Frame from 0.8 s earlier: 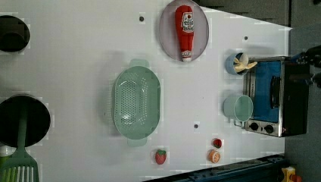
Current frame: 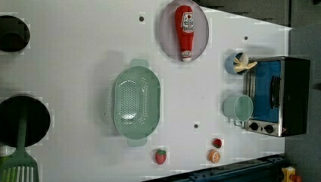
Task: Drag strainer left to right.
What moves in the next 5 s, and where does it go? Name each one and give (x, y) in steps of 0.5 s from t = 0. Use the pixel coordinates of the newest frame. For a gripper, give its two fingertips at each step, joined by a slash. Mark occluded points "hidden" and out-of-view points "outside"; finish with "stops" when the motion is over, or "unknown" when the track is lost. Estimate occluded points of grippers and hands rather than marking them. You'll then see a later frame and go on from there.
green plastic strainer: (136, 103) (136, 103) (136, 103) (136, 103) (137, 103) (141, 101) (148, 102) (161, 101) (177, 99) (193, 98) (206, 97)
black robot gripper: outside outside (157, 94)/(171, 120) (135, 89)/(141, 115) (138, 91)/(142, 115) (144, 89)/(147, 112) (152, 89)/(154, 112) (166, 88)/(168, 110) (182, 86)/(183, 108) (195, 86)/(196, 107) (210, 85)/(212, 106)

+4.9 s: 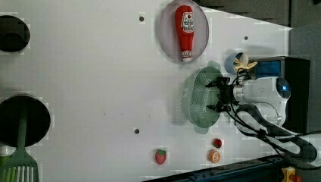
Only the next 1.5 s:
green plastic strainer: (205, 98) (208, 97) (212, 97) (216, 96)
black robot gripper: (205, 86)/(206, 107) (227, 82)/(229, 103) (248, 78)/(252, 100) (270, 74)/(275, 97)

